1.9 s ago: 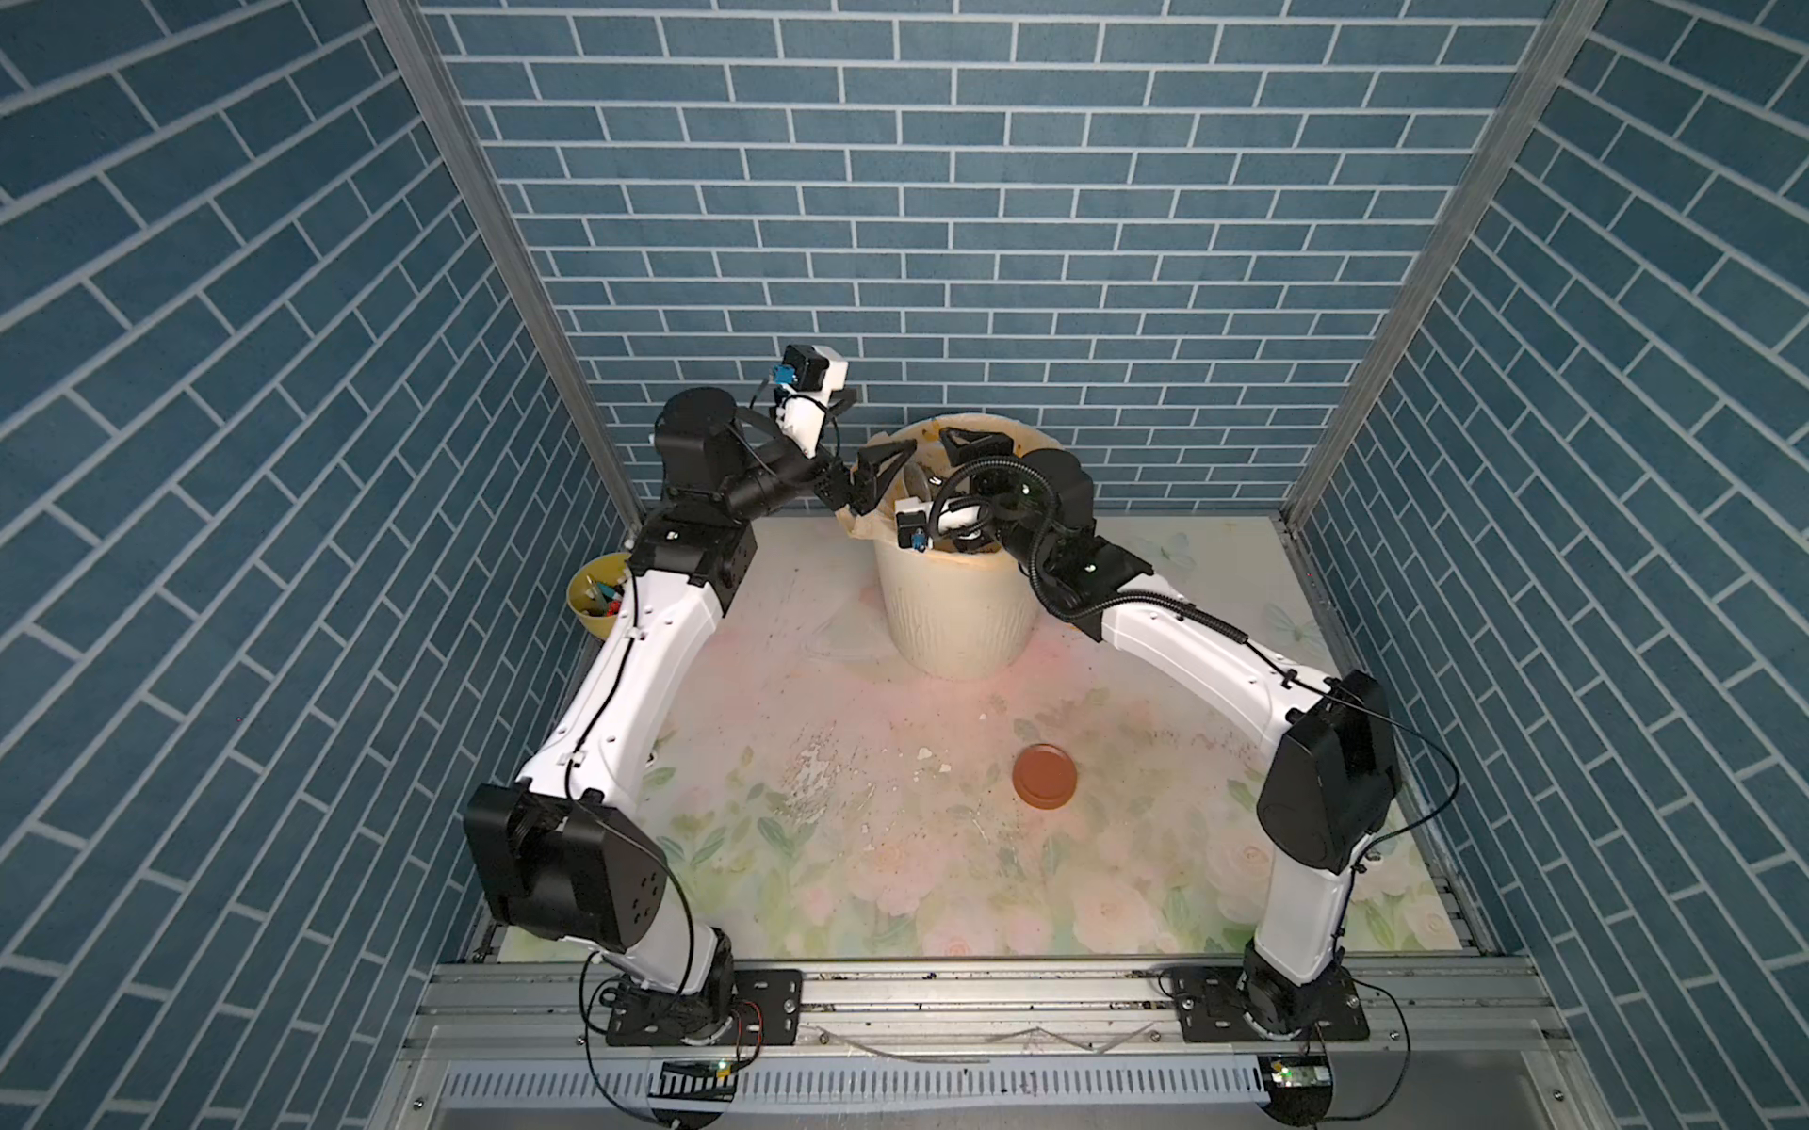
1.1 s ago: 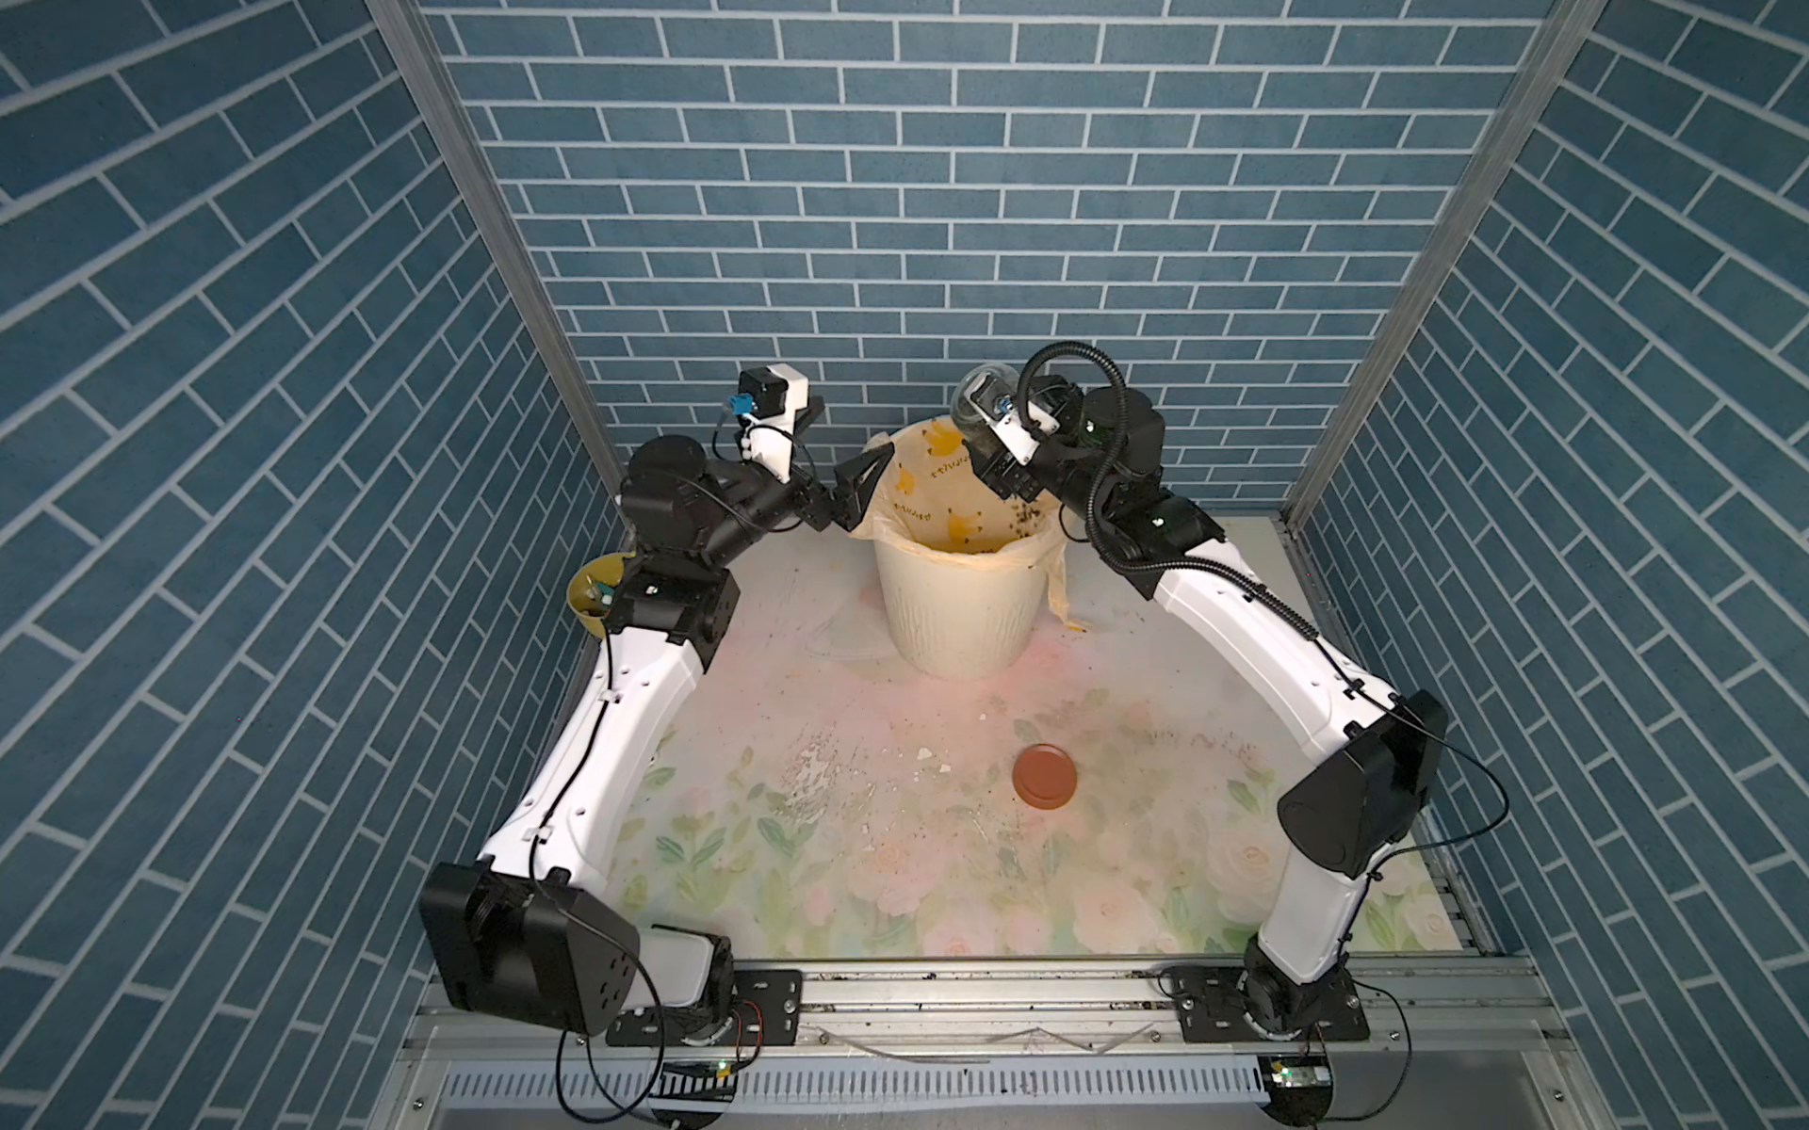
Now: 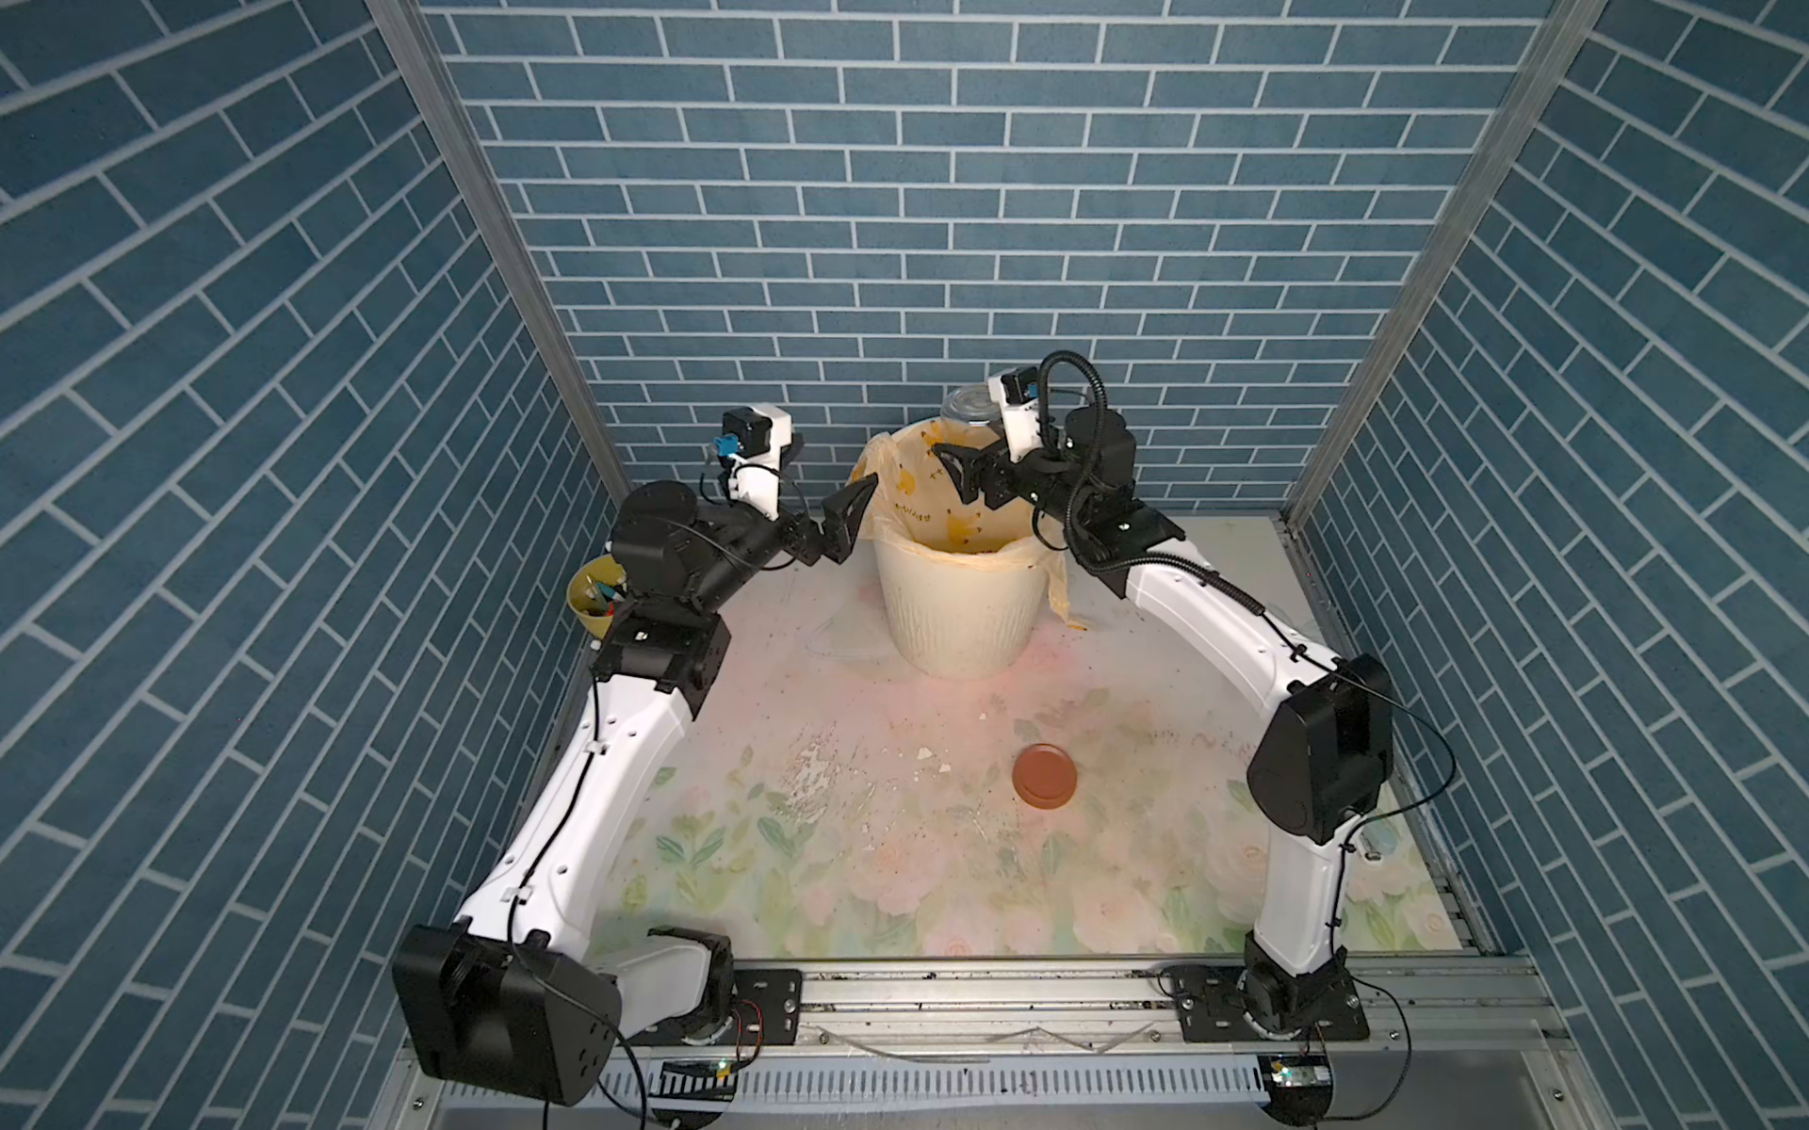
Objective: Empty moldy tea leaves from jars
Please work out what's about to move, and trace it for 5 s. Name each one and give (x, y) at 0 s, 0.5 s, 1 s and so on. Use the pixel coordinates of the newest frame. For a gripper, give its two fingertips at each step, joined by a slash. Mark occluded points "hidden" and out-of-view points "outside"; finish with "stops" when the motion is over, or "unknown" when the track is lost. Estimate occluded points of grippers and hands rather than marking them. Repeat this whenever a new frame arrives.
robot's left gripper: (802, 438)/(873, 477) (801, 442)/(872, 480) (800, 443)/(871, 482) (815, 412)/(883, 455) (871, 394)/(911, 445) (911, 402)/(945, 458) (933, 410)/(965, 461) (946, 414)/(974, 462) (954, 415)/(983, 462) (959, 412)/(987, 457) (961, 401)/(988, 446)
robot's right gripper: (936, 446)/(987, 419) (938, 459)/(987, 432) stops

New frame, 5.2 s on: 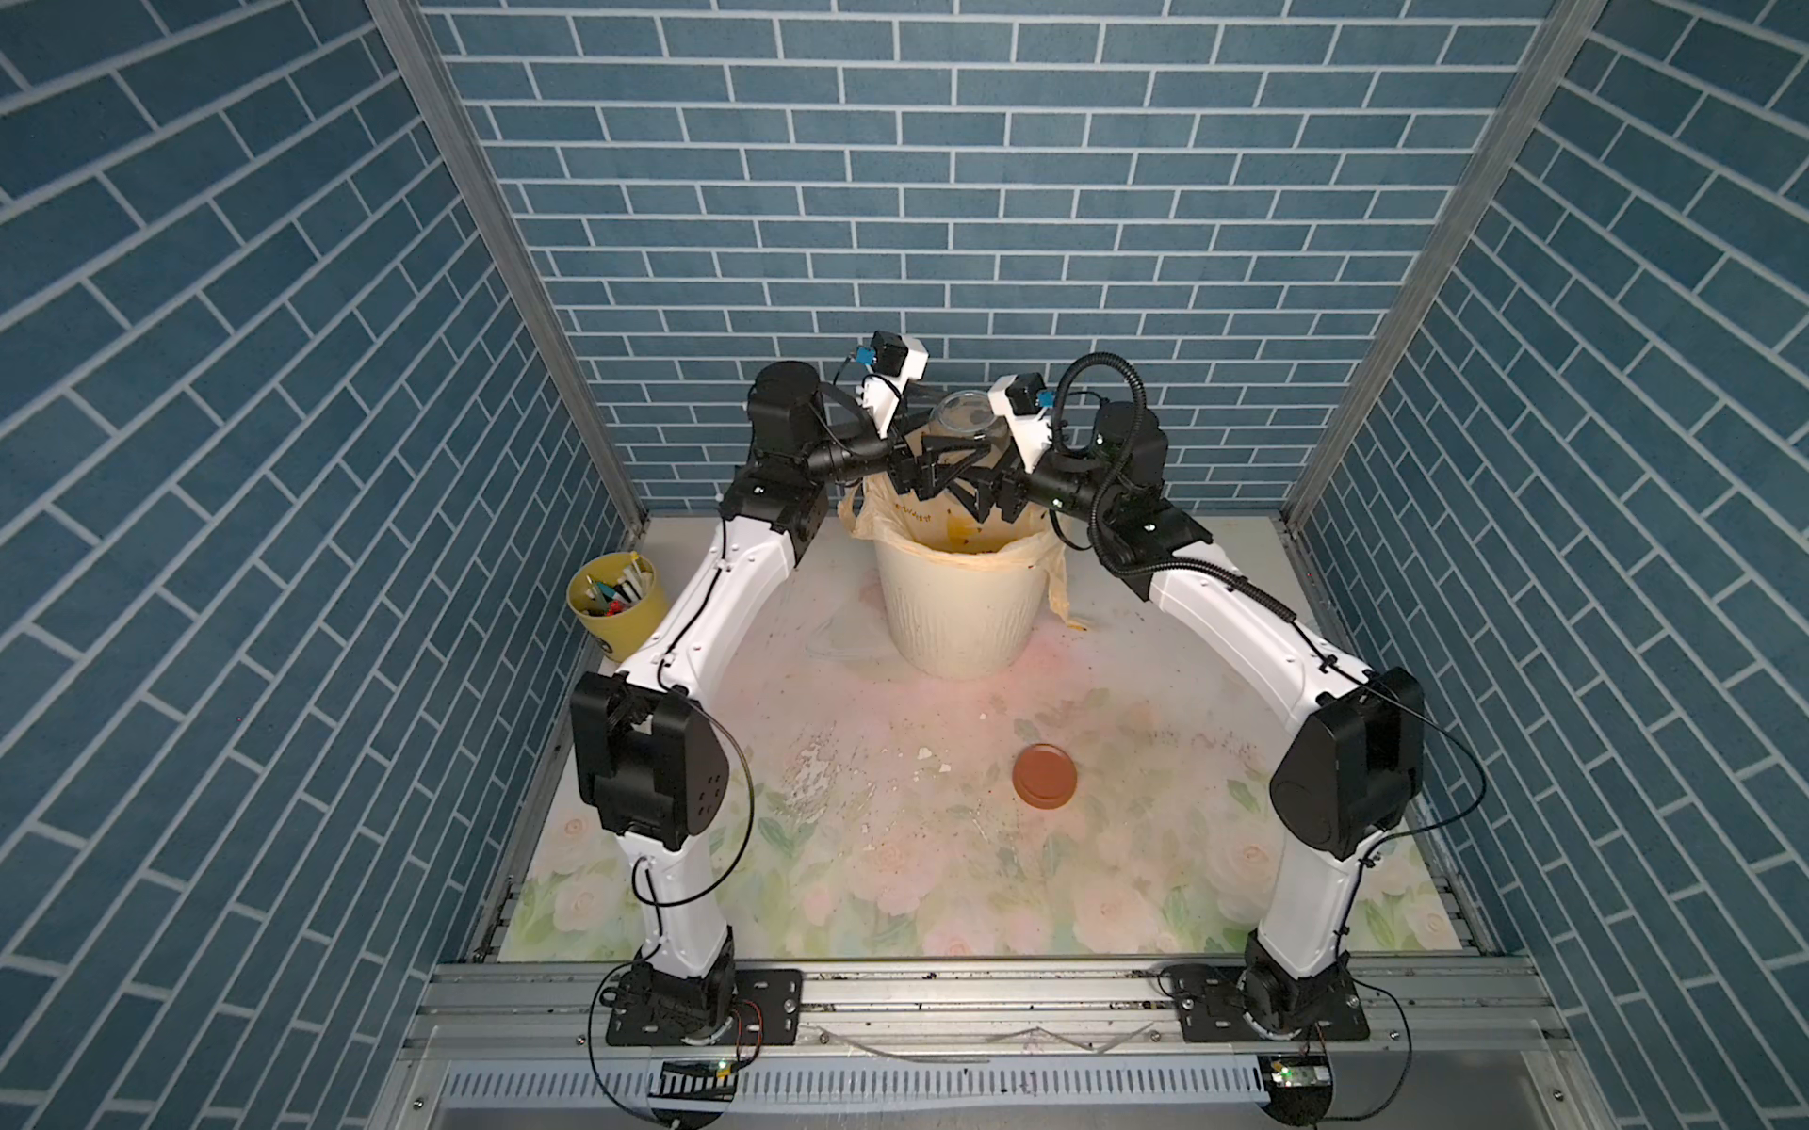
clear glass jar: (964, 432) (964, 435) (964, 435) (960, 431) (955, 427) (957, 440) (963, 459) (949, 477) (947, 476) (951, 449) (940, 408)
robot's left gripper: (961, 400)/(988, 445) (962, 407)/(989, 450) (963, 405)/(989, 449) (962, 411)/(985, 454) (942, 391)/(973, 433) (933, 379)/(971, 417) (950, 412)/(995, 444) (934, 436)/(982, 457) (930, 433)/(979, 446) (929, 438)/(981, 458) (914, 379)/(965, 393)
robot's right gripper: (929, 469)/(966, 423) (933, 476)/(970, 429) (933, 475)/(971, 428) (927, 488)/(967, 434) (945, 481)/(991, 429) (994, 495)/(1050, 446) (1016, 496)/(1076, 449) stops

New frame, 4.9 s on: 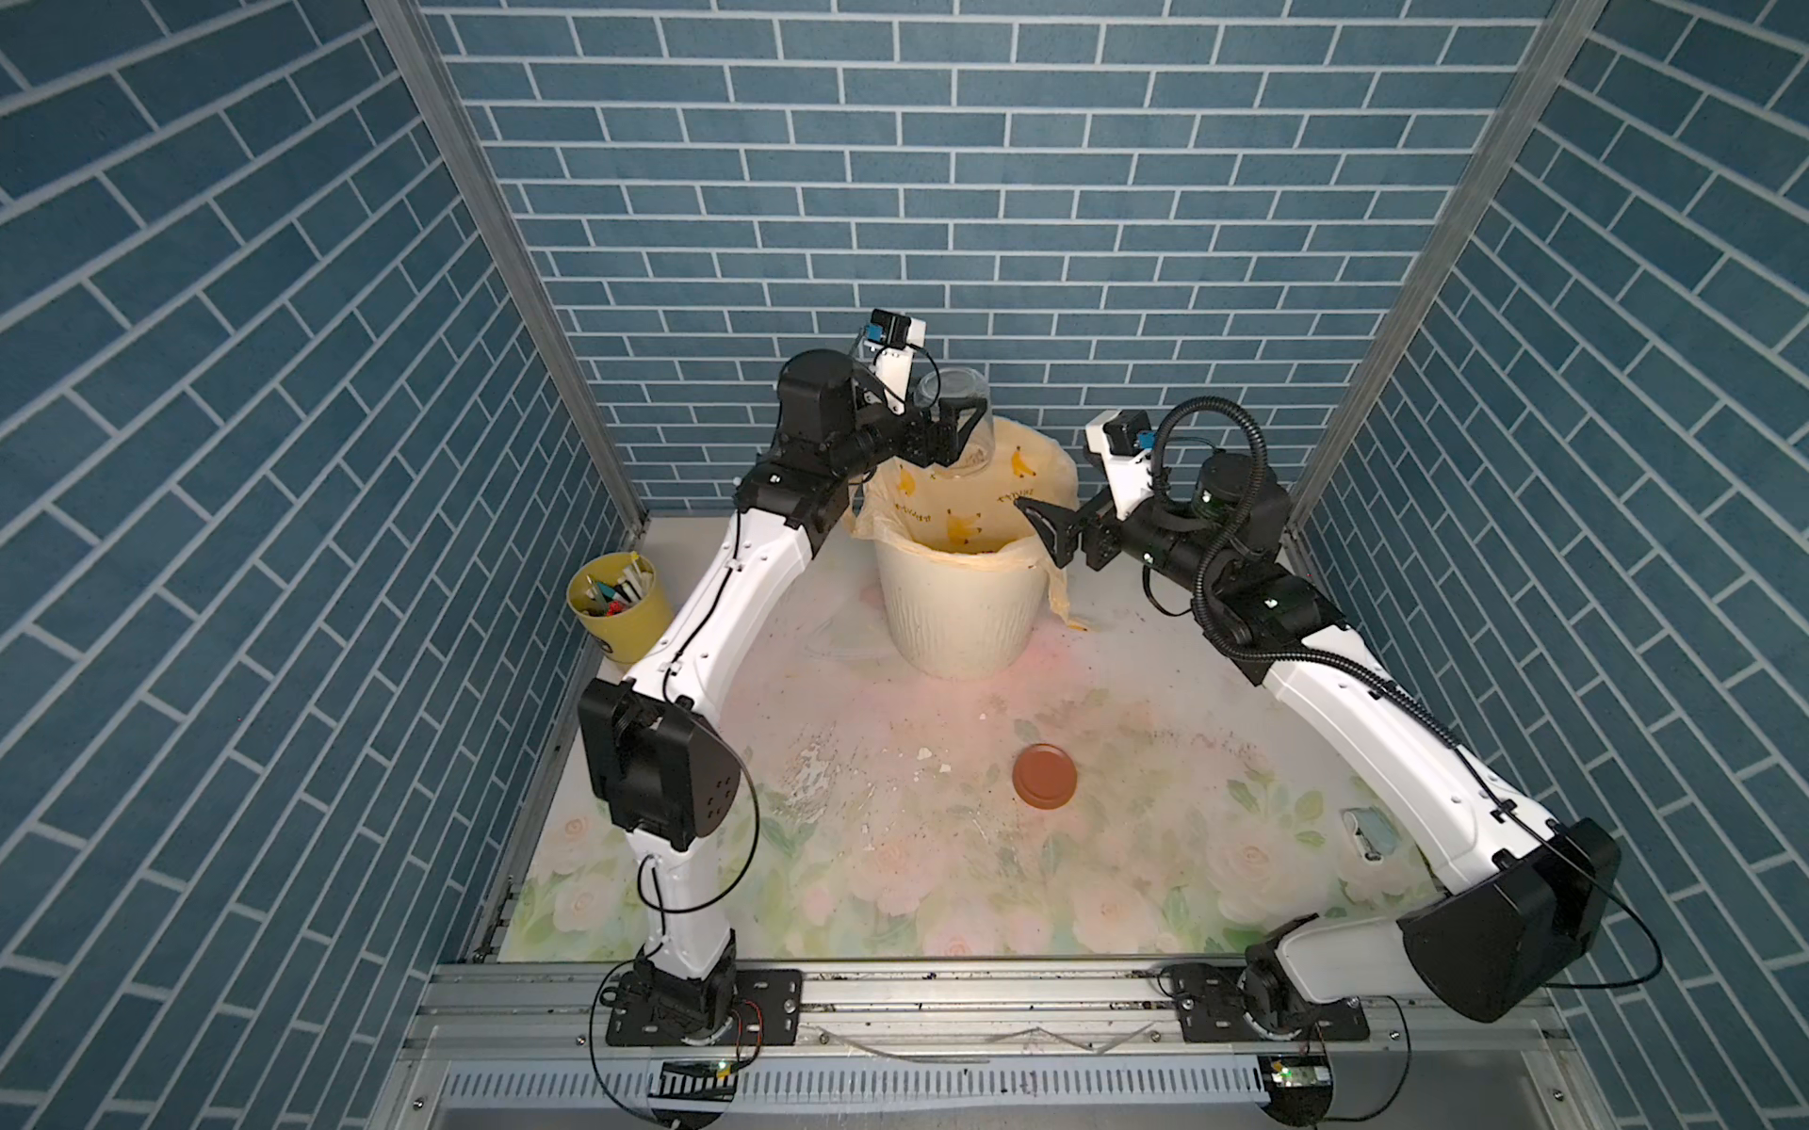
clear glass jar: (955, 418) (899, 379) (918, 377) (924, 377) (927, 377) (930, 377) (946, 444) (968, 579) (959, 725) (949, 771) (948, 777)
robot's left gripper: (926, 383)/(981, 403) (860, 353)/(891, 359) (887, 345)/(906, 370) (887, 342)/(905, 369) (886, 342)/(905, 370) (896, 364)/(907, 383) (853, 360)/(876, 396) (755, 388)/(822, 408) (679, 489)/(769, 496) (643, 530)/(740, 533) (640, 546)/(736, 547)
robot's right gripper: (1023, 499)/(1084, 452) (1024, 471)/(1054, 438) (995, 433)/(997, 422) (969, 424)/(963, 414) (951, 414)/(942, 408) (945, 407)/(943, 405) (964, 433)/(965, 431) (949, 621)/(953, 614) (935, 766)/(939, 759) (925, 804)/(930, 797) (909, 820)/(938, 777)

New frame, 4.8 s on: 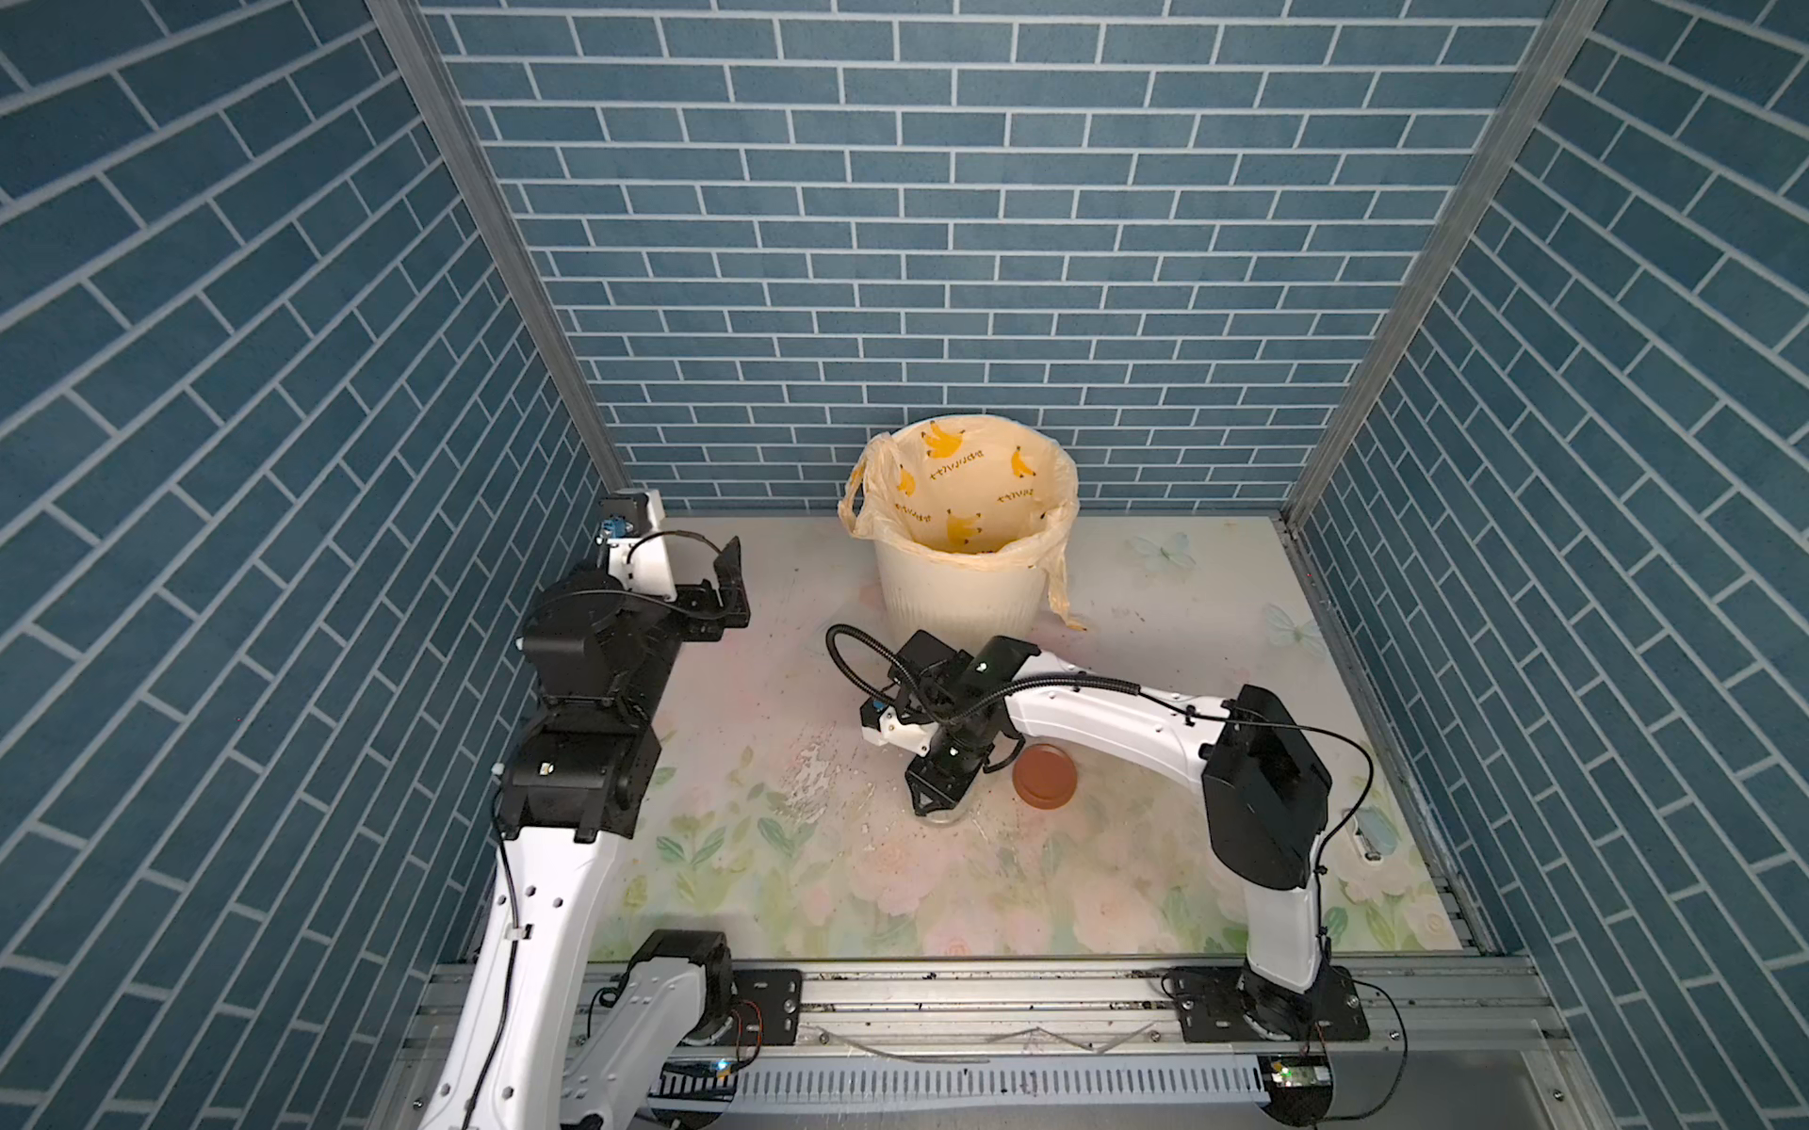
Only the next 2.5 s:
robot's left gripper: (640, 542)/(737, 543) (636, 552)/(733, 552) (651, 633)/(737, 624) (678, 681)/(752, 671) (696, 686)/(767, 682) (687, 668)/(759, 661)
robot's right gripper: (919, 811)/(929, 794) (900, 777)/(938, 714) (1075, 609)/(1140, 579) (1197, 679)/(1269, 687) stops

